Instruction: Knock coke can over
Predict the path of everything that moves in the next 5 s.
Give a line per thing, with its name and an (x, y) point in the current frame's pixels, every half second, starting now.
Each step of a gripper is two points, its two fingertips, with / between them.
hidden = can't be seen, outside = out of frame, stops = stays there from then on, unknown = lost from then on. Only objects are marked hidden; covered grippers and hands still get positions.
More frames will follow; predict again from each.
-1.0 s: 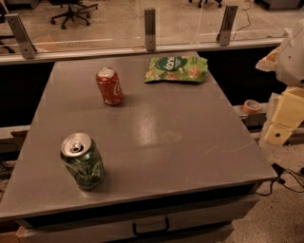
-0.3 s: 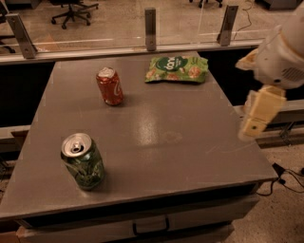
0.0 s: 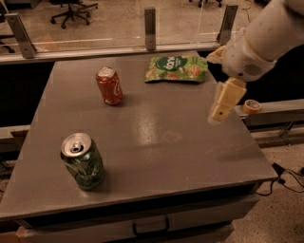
red coke can: (110, 86) (110, 86) (110, 86) (110, 86) (110, 86) (109, 87) (109, 87) (114, 83) (130, 72) (137, 79) (136, 88)
robot gripper: (212, 122)/(208, 58) (196, 112)/(194, 51) (180, 107)/(181, 51) (151, 102)/(158, 52) (127, 100)/(136, 58) (117, 97)/(125, 66) (107, 94)/(113, 74) (106, 89)/(111, 75) (123, 81)/(128, 65) (133, 90)/(133, 70) (134, 100)/(131, 79)

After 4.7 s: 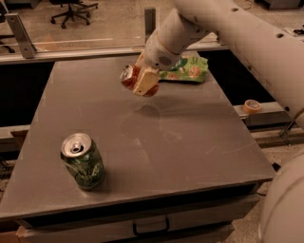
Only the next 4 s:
red coke can: (140, 81) (134, 92) (128, 103) (126, 100) (124, 92) (124, 89) (124, 86) stops
robot gripper: (136, 93)/(134, 72) (133, 104)/(129, 83) (129, 115)/(124, 94) (132, 117)/(122, 91) (139, 125)/(117, 82) (145, 117)/(129, 72) (152, 108)/(140, 63) (165, 97)/(160, 50) (190, 81)/(198, 32)

